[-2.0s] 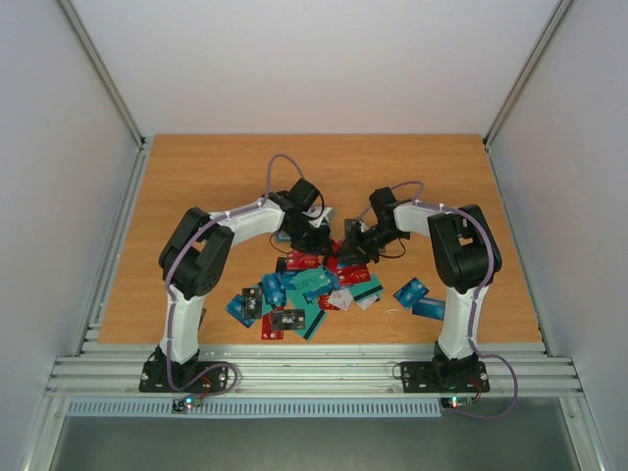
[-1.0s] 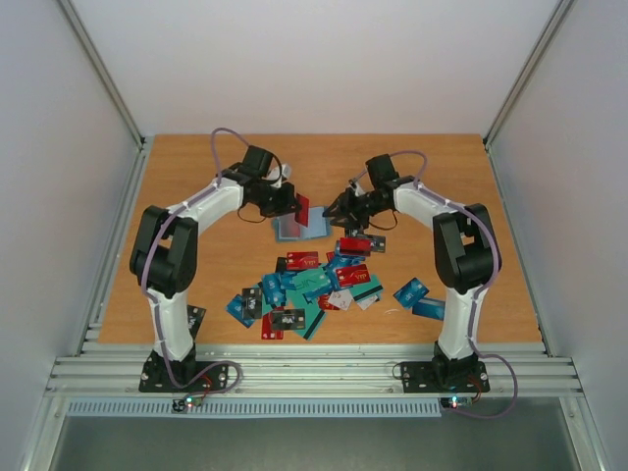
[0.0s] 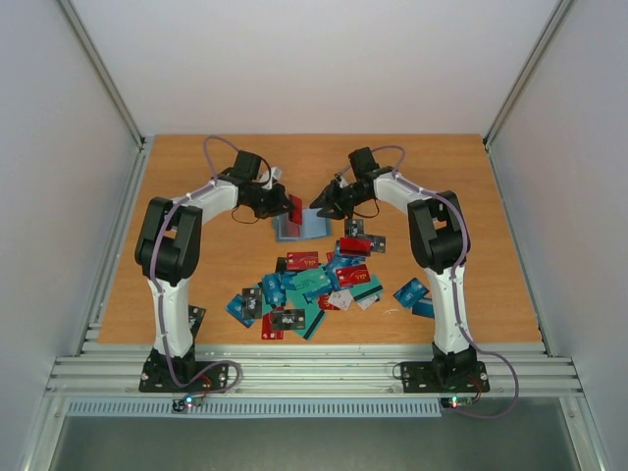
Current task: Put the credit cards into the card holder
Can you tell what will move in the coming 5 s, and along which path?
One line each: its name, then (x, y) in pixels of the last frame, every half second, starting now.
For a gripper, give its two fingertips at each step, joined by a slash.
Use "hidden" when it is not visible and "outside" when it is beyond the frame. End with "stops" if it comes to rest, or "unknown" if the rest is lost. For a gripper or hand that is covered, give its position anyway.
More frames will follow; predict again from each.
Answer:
red credit card: (295, 209) (294, 215) (293, 221) (293, 227) (295, 226) (297, 224) (295, 225) (295, 225) stops
robot's left gripper: (295, 208)/(295, 208) (295, 209)/(295, 209) (294, 219)/(294, 219) (294, 224)/(294, 224) (296, 224)/(296, 224) (298, 221)/(298, 221) (294, 223)/(294, 223) (296, 223)/(296, 223) stops

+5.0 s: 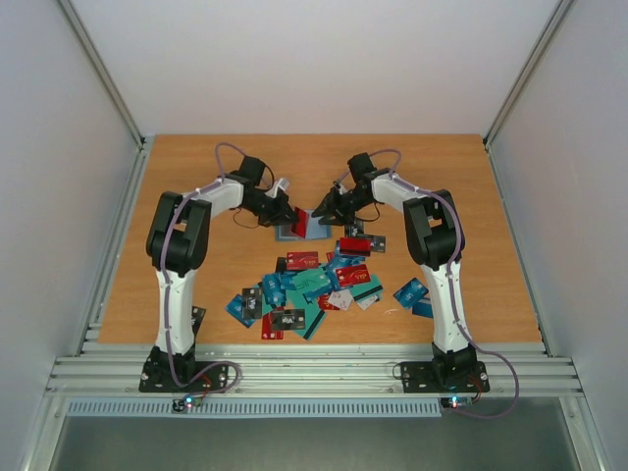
red credit card: (299, 222) (300, 221) (301, 221) (301, 221) (302, 221) (304, 220) (307, 220) (309, 222) (305, 225) (296, 227) (287, 227)
blue folding card holder: (303, 225) (303, 225) (303, 225) (303, 225) (303, 225) (303, 223) (304, 222) (303, 223) (298, 225) (289, 226) (281, 227)
robot's left gripper: (300, 220)/(300, 220) (300, 219)/(300, 219) (301, 219)/(301, 219) (301, 219)/(301, 219) (302, 219)/(302, 219) (304, 218)/(304, 218) (308, 219)/(308, 219) (308, 222)/(310, 221) (302, 224)/(313, 220) (292, 225)/(314, 220) (280, 225)/(309, 225)
robot's right gripper: (312, 218)/(318, 221) (314, 219)/(320, 222) (322, 221)/(328, 222) (326, 226)/(329, 226) (327, 232)/(329, 233) (326, 233)/(328, 233) (325, 233)/(327, 234) (325, 234)/(327, 235) (323, 234)/(325, 234) (322, 233)/(324, 233) (316, 233)/(318, 234)

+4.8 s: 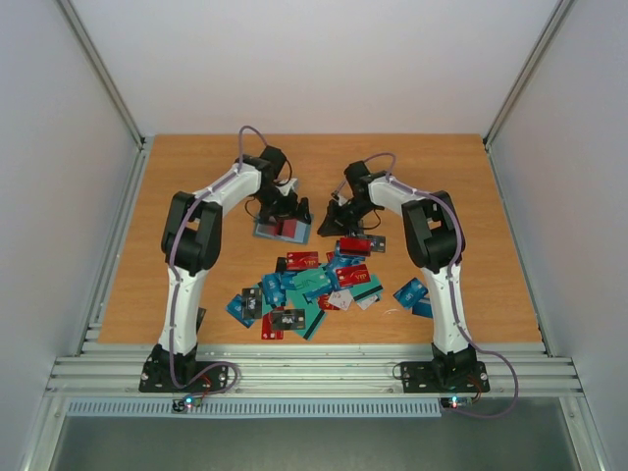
red credit card: (289, 227) (285, 227) (283, 228) (283, 229) (281, 228) (288, 228) (295, 229) (300, 228) stops
robot's left gripper: (284, 225)/(312, 223) (274, 225)/(304, 229) (264, 214)/(292, 214) (270, 221)/(295, 219) (273, 224)/(297, 222) (277, 225)/(301, 222) (288, 228)/(310, 221) (279, 216)/(304, 208) (261, 218)/(286, 220) (265, 220)/(284, 227) (267, 221)/(282, 231)
robot's right gripper: (318, 234)/(320, 234) (315, 233)/(317, 233) (314, 233)/(316, 233) (306, 233)/(308, 234) (302, 232)/(304, 232) (301, 231)/(303, 231) (306, 229)/(308, 230) (313, 225)/(316, 225) stops

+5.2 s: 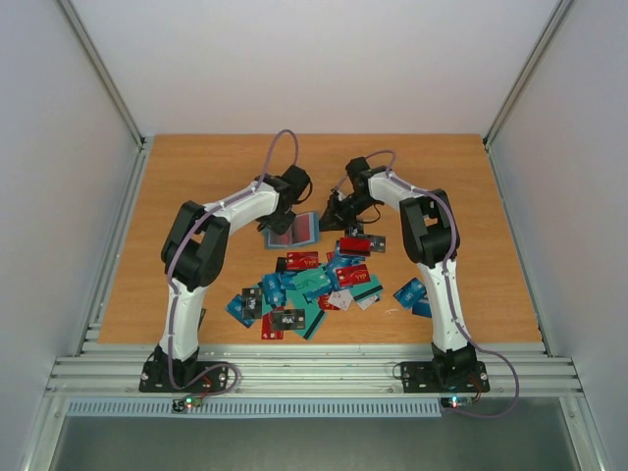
blue folding card holder: (292, 230) (292, 231) (291, 232) (286, 231) (283, 230) (286, 231) (302, 232) (321, 231) (318, 231) (316, 231) (306, 231)
robot's left gripper: (265, 219)/(277, 228) (268, 223)/(269, 224) (268, 224)/(269, 224) (274, 224)/(274, 224) (277, 224)/(278, 224) (288, 222)/(289, 222) (304, 217)/(304, 217) (306, 223)/(306, 222) (299, 223)/(300, 223) stops
robot's right gripper: (317, 228)/(320, 229) (321, 225)/(323, 226) (319, 227)/(321, 228) (314, 228)/(316, 230) (305, 225)/(307, 226) (300, 223)/(302, 224) (297, 216)/(299, 217) (300, 217)/(302, 218) (342, 197)/(344, 198) (335, 221)/(338, 222) (314, 227)/(316, 228)

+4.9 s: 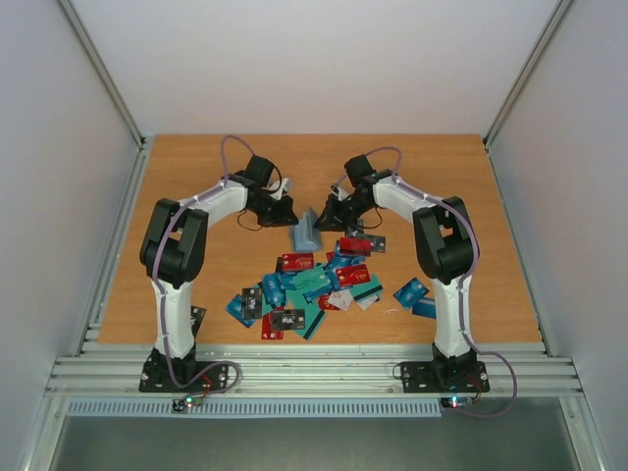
robot's left gripper: (298, 222)/(298, 222) (297, 223)/(298, 223) (293, 224)/(294, 224) (295, 221)/(300, 219) (275, 223)/(294, 213) (280, 236)/(288, 233) (284, 233)/(290, 231) (289, 232)/(293, 230) (290, 232)/(294, 230) (293, 229)/(296, 227) (294, 227)/(297, 226)
robot's right gripper: (315, 227)/(318, 228) (307, 230)/(309, 231) (304, 233)/(306, 233) (303, 233)/(306, 233) (303, 233)/(306, 234) (304, 233)/(306, 234) (303, 233)/(305, 234) stops

